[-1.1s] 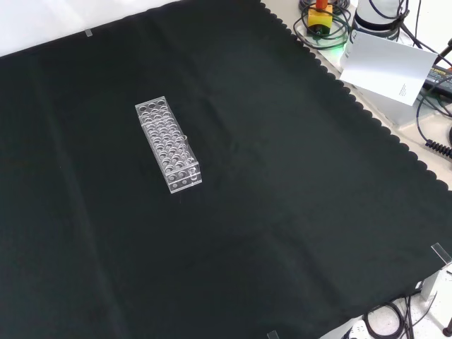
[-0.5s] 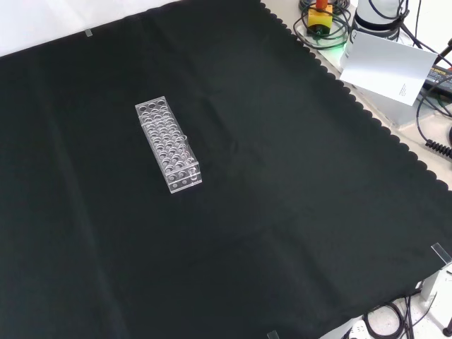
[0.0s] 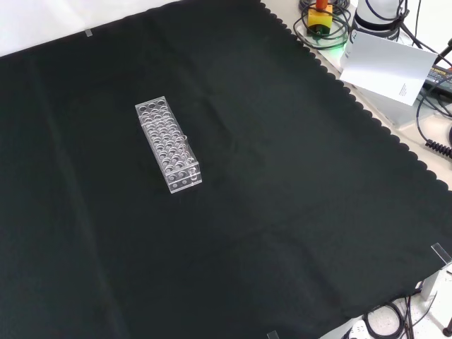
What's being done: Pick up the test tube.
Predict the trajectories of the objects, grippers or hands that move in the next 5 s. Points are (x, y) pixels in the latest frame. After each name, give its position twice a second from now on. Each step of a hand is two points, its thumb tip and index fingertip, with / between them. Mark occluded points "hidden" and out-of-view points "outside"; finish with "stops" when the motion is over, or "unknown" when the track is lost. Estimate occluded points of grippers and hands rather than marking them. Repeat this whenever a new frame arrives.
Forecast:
white five-fingered robot hand: outside outside outside outside outside (183, 77)/(117, 76) (188, 99)/(128, 106) (197, 112)/(144, 123) (201, 119)/(154, 129) (201, 126)/(160, 136) (206, 133)/(165, 144)

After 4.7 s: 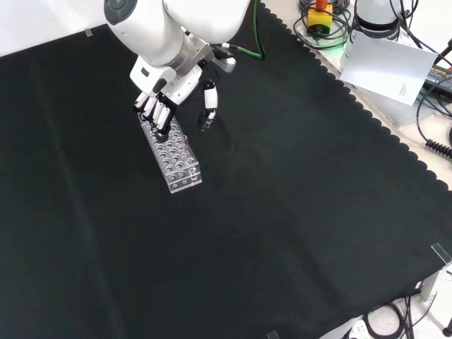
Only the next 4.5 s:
clear glass test tube: (189, 157) (189, 157) (189, 157) (189, 157) (189, 157) (189, 157) (189, 157) (183, 148) (178, 139) (174, 131)
white five-fingered robot hand: (203, 129)/(162, 140) (207, 136)/(167, 146) (208, 137)/(171, 149) (208, 139)/(172, 150) (206, 143)/(177, 150) (200, 146)/(177, 150) (194, 148)/(178, 150) (189, 139)/(173, 140) (185, 129)/(167, 130) (181, 121)/(163, 121)

